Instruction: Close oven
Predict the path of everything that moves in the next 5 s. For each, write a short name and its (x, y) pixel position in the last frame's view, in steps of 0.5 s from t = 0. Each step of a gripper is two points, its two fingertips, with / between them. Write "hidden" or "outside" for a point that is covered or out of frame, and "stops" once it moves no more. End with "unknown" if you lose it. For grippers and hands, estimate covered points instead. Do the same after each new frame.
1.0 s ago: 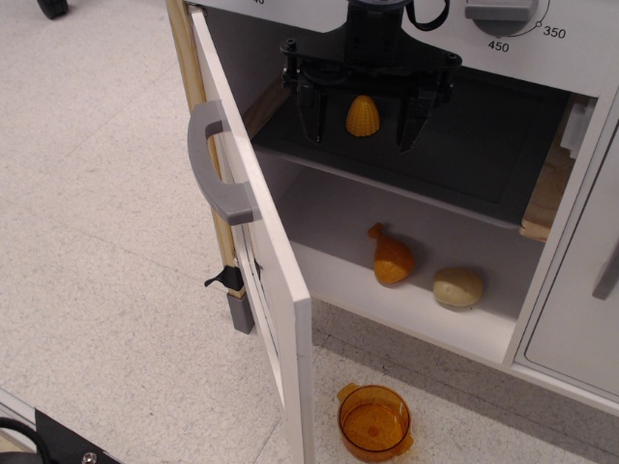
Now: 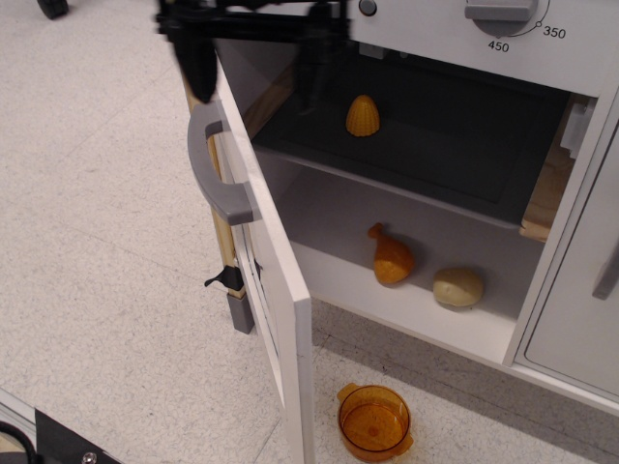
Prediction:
white oven door with window and gray handle: (262, 253) (262, 253) (262, 253) (274, 252) (327, 238) (368, 201) (381, 181) stops
black robot gripper: (203, 102)/(308, 110) (114, 199)/(206, 224) (131, 298)/(211, 334) (183, 331)/(261, 362) (286, 305)/(366, 331) (390, 258)/(471, 272) (438, 235)/(516, 244) (441, 228)/(519, 236) (405, 254)/(485, 269) (386, 258)/(465, 276) (386, 258)/(465, 276)

